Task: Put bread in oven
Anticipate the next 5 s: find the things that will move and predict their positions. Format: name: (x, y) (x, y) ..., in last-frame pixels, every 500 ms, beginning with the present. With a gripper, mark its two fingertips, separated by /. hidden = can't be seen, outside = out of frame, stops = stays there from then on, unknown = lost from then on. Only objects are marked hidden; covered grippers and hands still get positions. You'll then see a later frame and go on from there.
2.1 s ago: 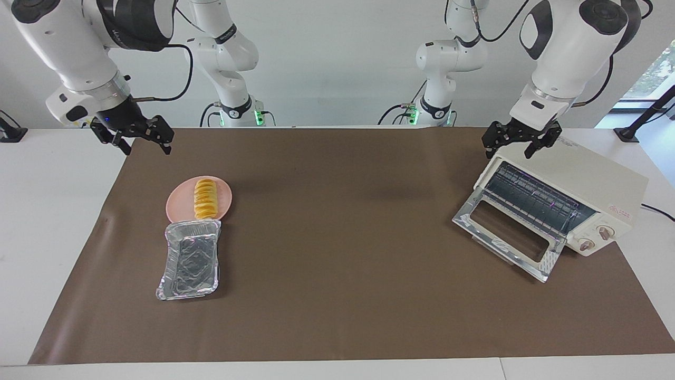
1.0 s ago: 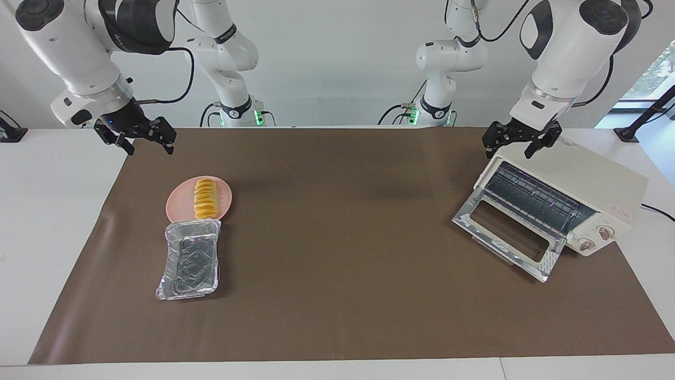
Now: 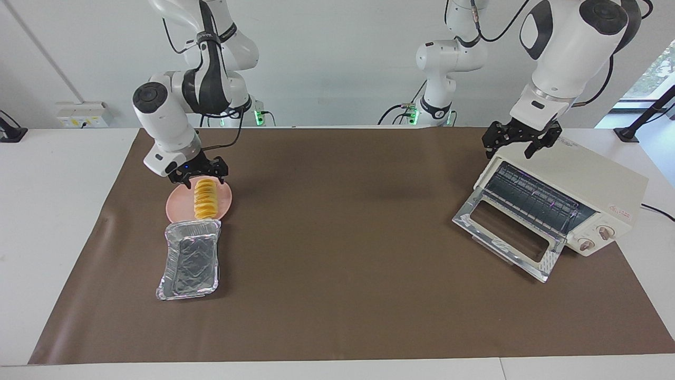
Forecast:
yellow bread loaf: (206, 198) (206, 198) (206, 198) (206, 198) (200, 196) (190, 192) (172, 212) (160, 248) (182, 260) (197, 258) (196, 258)
robot's right gripper: (192, 187)/(222, 183) (195, 192)/(224, 186) (187, 200)/(215, 193) (192, 202)/(219, 196) (203, 201)/(210, 200) (190, 188)/(196, 187) (171, 210)/(178, 209) (158, 244)/(165, 243) (181, 256)/(190, 254) (193, 256)/(204, 254) (182, 255)/(210, 251)

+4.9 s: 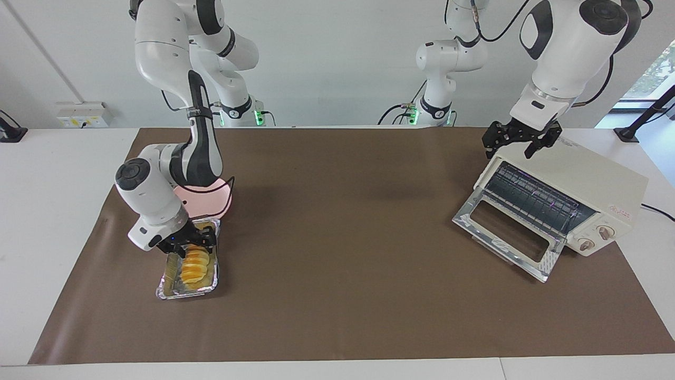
yellow bread loaf: (196, 258) (197, 258) (197, 258) (197, 258) (198, 259) (212, 260) (274, 258) (328, 255) (357, 263) (369, 258) (367, 260)
aluminium foil tray: (191, 259) (191, 259) (191, 259) (191, 259) (192, 260) (207, 262) (273, 259) (325, 256) (356, 264) (370, 258) (368, 259)
robot's right gripper: (185, 256)/(209, 252) (154, 254)/(187, 248) (147, 257)/(180, 251) (150, 256)/(181, 251) (163, 256)/(174, 254) (184, 256)/(185, 256) (254, 252)/(254, 252) (303, 250)/(304, 250) (334, 257)/(334, 257) (345, 253)/(346, 253) (341, 254)/(347, 253)

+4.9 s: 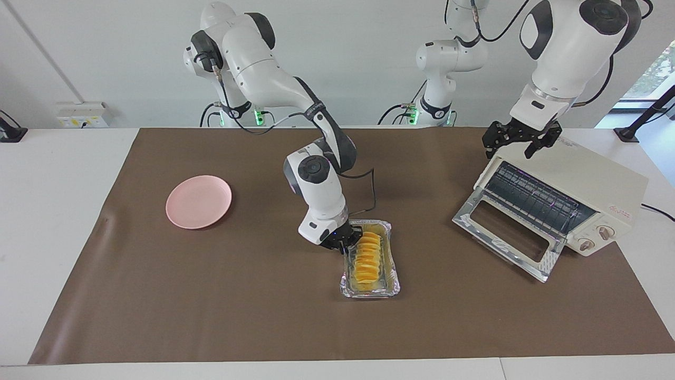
robot's left gripper: (491, 156)/(527, 155) (491, 156)/(527, 155) (491, 155)/(527, 155) (489, 152)/(525, 151) (468, 153)/(502, 151) (393, 192)/(426, 187) (349, 228)/(381, 223) (326, 247)/(357, 243) (321, 252)/(351, 248) (322, 252)/(352, 249) (332, 251)/(343, 249)
robot's right gripper: (343, 254)/(346, 254) (315, 246)/(343, 243) (240, 216)/(277, 212) (151, 174)/(191, 170) (140, 150)/(177, 149) (135, 151)/(171, 152) (132, 152)/(169, 154) stops

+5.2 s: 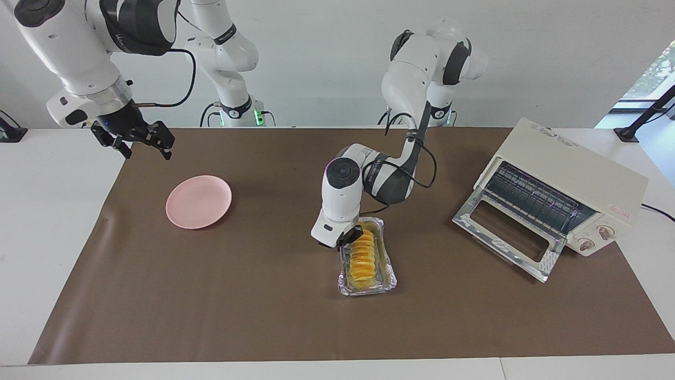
yellow bread loaf: (363, 257) (382, 255) (421, 243) (449, 235) (477, 235) (500, 231) (513, 226) (519, 223) (523, 221) (528, 217) (532, 213)
aluminium foil tray: (364, 257) (385, 256) (425, 244) (455, 238) (482, 237) (506, 233) (518, 227) (524, 224) (529, 222) (533, 218) (537, 214)
robot's left gripper: (338, 250)/(340, 249) (356, 251)/(356, 250) (393, 245)/(394, 245) (421, 245)/(421, 244) (458, 252)/(458, 251) (480, 250)/(480, 250) (493, 240)/(493, 239) (497, 236)/(498, 235) (503, 233)/(503, 233) (507, 228)/(508, 228) (512, 222)/(512, 221)

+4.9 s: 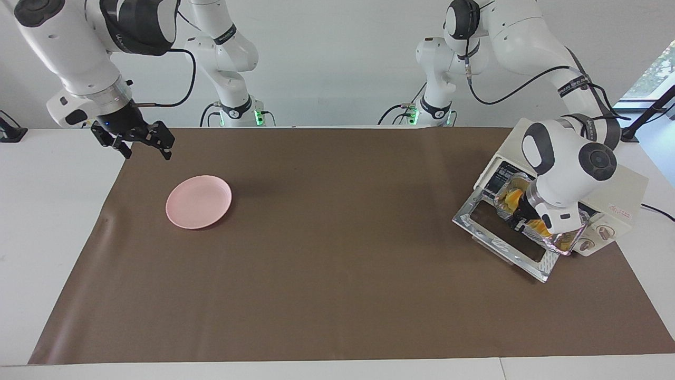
robot's left gripper: (511, 223)/(511, 223) (511, 222)/(511, 221) (508, 225)/(508, 224) (513, 224)/(513, 223) (515, 222)/(515, 221) (519, 218)/(519, 218) (519, 218)/(519, 217) (518, 216)/(518, 216) (515, 213)/(515, 213) (516, 212)/(516, 212) (513, 218)/(518, 205)

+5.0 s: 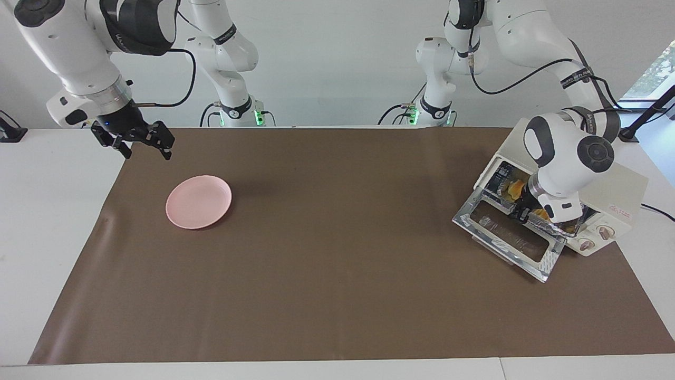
robot's left gripper: (513, 218)/(518, 205) (513, 221)/(524, 197) (508, 212)/(522, 188) (507, 197)/(528, 176) (510, 162)/(539, 150) (504, 142)/(536, 138) (497, 142)/(531, 139) (492, 145)/(528, 143) (485, 147)/(521, 147) (490, 144)/(526, 144) (491, 144)/(527, 144)

